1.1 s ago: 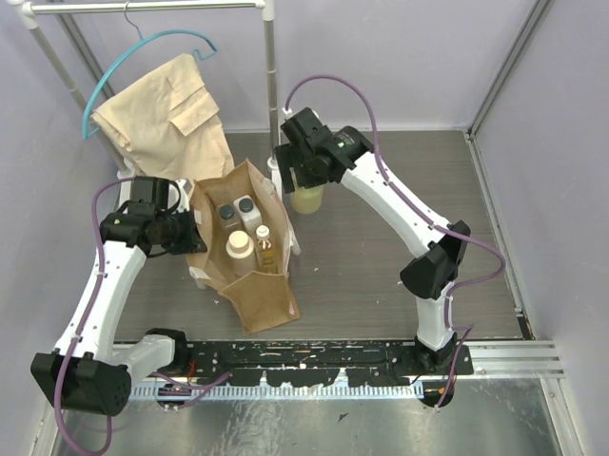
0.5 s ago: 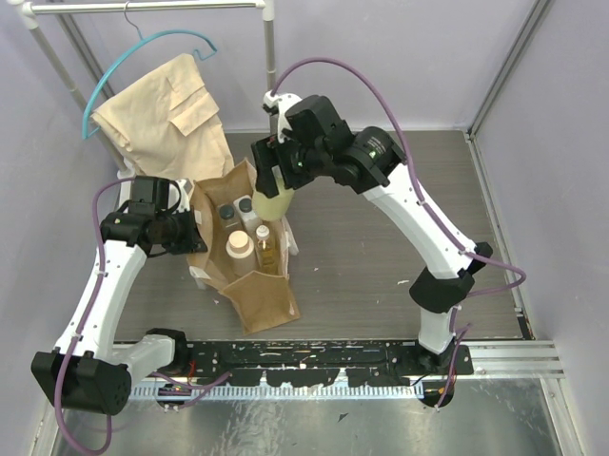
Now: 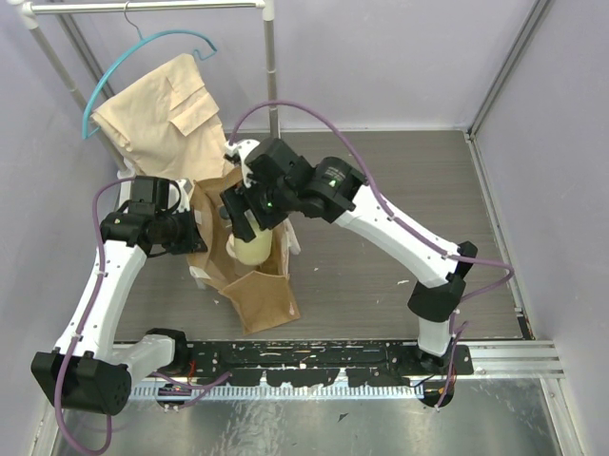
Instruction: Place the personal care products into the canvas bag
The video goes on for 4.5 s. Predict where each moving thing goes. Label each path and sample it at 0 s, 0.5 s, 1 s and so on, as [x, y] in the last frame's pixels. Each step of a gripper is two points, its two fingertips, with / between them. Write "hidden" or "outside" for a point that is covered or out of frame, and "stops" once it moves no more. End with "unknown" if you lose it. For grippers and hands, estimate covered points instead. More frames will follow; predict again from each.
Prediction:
pale yellow bottle with white cap: [252, 242] [259, 266] [267, 278] hidden hidden [259, 287] stops
left gripper: [193, 212]/[187, 213] [193, 212]/[187, 213] [193, 211]/[187, 212] [193, 211]/[187, 212] [192, 210]/[186, 211] [192, 209]/[186, 210] [193, 200]/[181, 204] [187, 183]/[167, 191] [170, 164]/[150, 172] [155, 148]/[136, 156]
right gripper: [246, 240]/[266, 228] [251, 271]/[270, 258] [254, 289]/[270, 279] [238, 288]/[255, 280] [234, 288]/[252, 278] [241, 275]/[260, 262] [284, 237]/[305, 228] [339, 208]/[362, 205] [373, 207]/[393, 207] [399, 206]/[418, 209]

